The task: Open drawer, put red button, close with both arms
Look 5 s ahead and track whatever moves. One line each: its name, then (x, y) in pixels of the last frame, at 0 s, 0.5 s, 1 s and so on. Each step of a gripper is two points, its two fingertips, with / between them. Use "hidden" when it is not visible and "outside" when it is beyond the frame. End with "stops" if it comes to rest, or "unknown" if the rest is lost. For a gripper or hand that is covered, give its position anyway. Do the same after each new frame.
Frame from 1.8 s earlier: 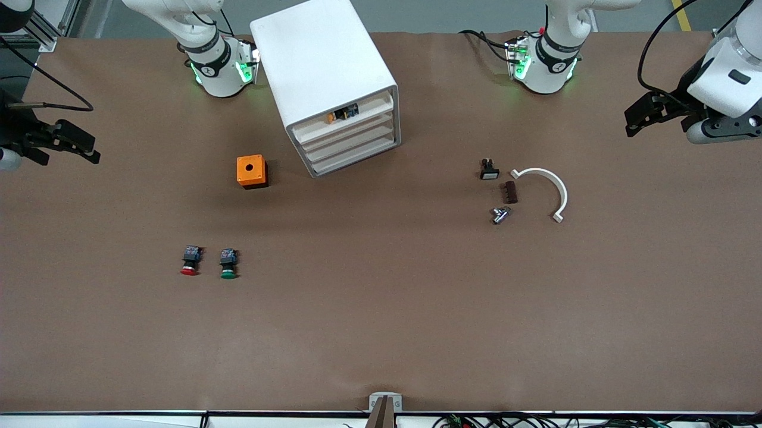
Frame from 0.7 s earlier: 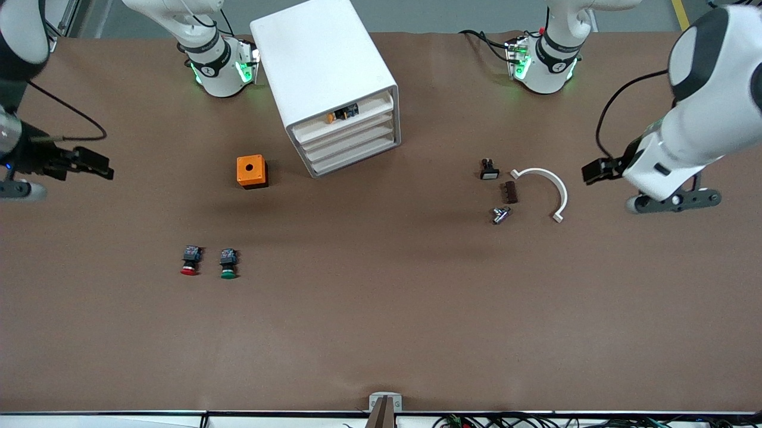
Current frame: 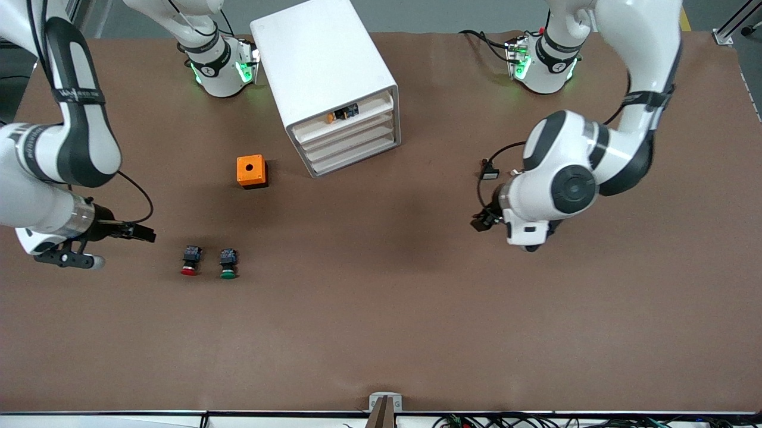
red push button: (190, 260) (190, 260) (190, 260) (190, 260) (190, 260) (183, 252) (219, 229) (285, 198) (323, 178) (346, 169) (353, 176)
white drawer: (332, 92) (332, 92) (332, 92) (332, 92) (332, 92) (337, 107) (351, 139) (355, 150) stops
robot's left gripper: (475, 217)/(499, 191) (418, 204)/(423, 172) (380, 180)/(376, 151) (362, 147)/(357, 126) (356, 133)/(353, 122) (357, 136)/(356, 132) (375, 178)/(374, 174) (379, 203)/(377, 188) (434, 250)/(427, 219) (464, 260)/(465, 221) (451, 248)/(474, 218)
robot's right gripper: (119, 234)/(152, 238) (153, 248)/(183, 252) (172, 253)/(200, 258) (177, 253)/(204, 259) (186, 256)/(198, 259) (179, 248)/(192, 251) (212, 218)/(224, 226) (293, 186)/(303, 196) (332, 161)/(340, 173) (351, 160)/(358, 171) (357, 164)/(365, 177)

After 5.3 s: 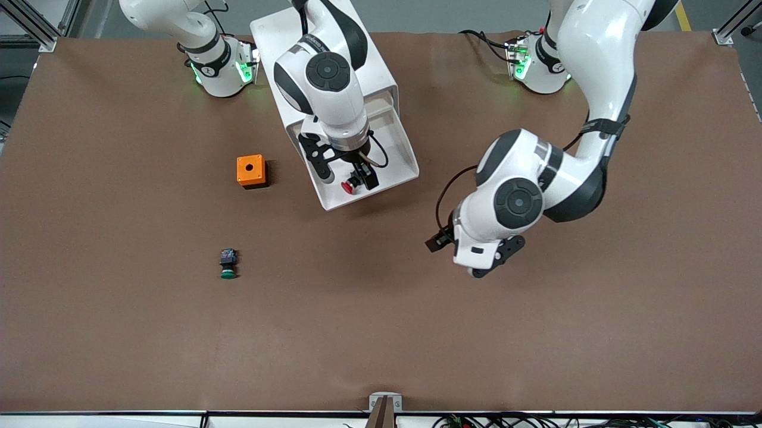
red push button: (355, 181) (354, 178) (354, 176) (345, 155) hidden hidden (335, 127) stops
white drawer: (355, 151) (354, 148) (353, 145) (342, 118) (334, 95) stops
robot's left gripper: (435, 241)/(465, 219) (390, 230)/(420, 215) (366, 200)/(396, 188) (344, 170)/(372, 157) (331, 151)/(361, 139) (329, 146)/(359, 137) (344, 160)/(376, 150) (426, 221)/(458, 202) (523, 231)/(559, 212) (594, 209)/(638, 194) (623, 171)/(672, 162)
robot's right gripper: (354, 159)/(370, 184) (293, 178)/(322, 200) (170, 198)/(208, 207) (74, 193)/(113, 192) (61, 188)/(105, 186) (55, 188)/(104, 185) (58, 190)/(107, 185) (45, 185)/(93, 184) (38, 157)/(86, 158) stops

